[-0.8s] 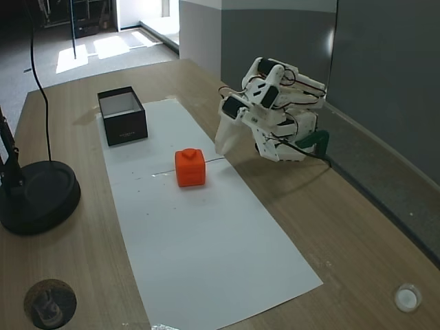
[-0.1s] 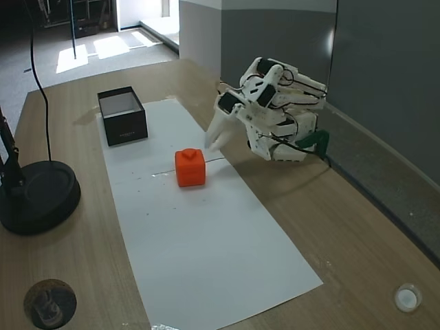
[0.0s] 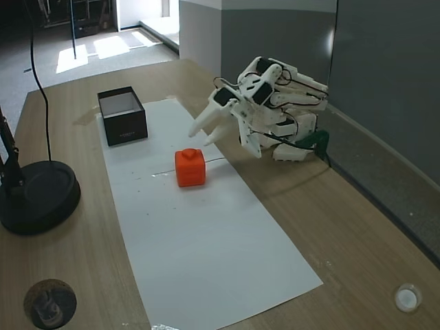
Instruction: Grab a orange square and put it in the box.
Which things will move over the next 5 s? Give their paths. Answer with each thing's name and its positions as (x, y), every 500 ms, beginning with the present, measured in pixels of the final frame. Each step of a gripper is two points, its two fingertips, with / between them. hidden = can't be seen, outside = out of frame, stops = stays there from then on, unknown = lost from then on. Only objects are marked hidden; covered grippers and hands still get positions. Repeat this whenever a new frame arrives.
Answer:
orange cube: (190, 168) (190, 168) (190, 168) (190, 168) (190, 168) (191, 168) (195, 167) (163, 111) (133, 67) (126, 77) (122, 97)
white robot gripper: (190, 135)/(205, 144) (173, 117)/(207, 131) (157, 108)/(209, 124) (151, 140)/(209, 141) (153, 164)/(209, 163) (159, 173)/(208, 171) (180, 177)/(210, 173) (151, 113)/(172, 119) (122, 61)/(137, 76) (115, 71)/(130, 87) (111, 91)/(126, 107)

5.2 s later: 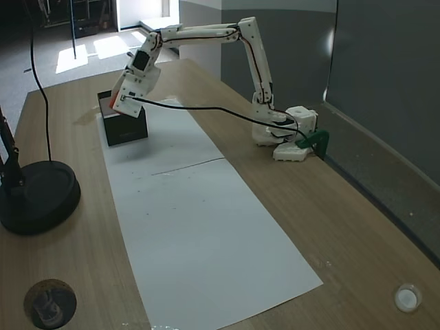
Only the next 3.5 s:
orange cube: (122, 102) (124, 121) stops
white robot gripper: (111, 96)/(125, 112) (98, 85)/(125, 112) (122, 78)/(127, 83) (176, 51)/(179, 55) (226, 31)/(228, 37) (223, 60)/(225, 65) (220, 111)/(223, 115) (217, 153)/(222, 155)

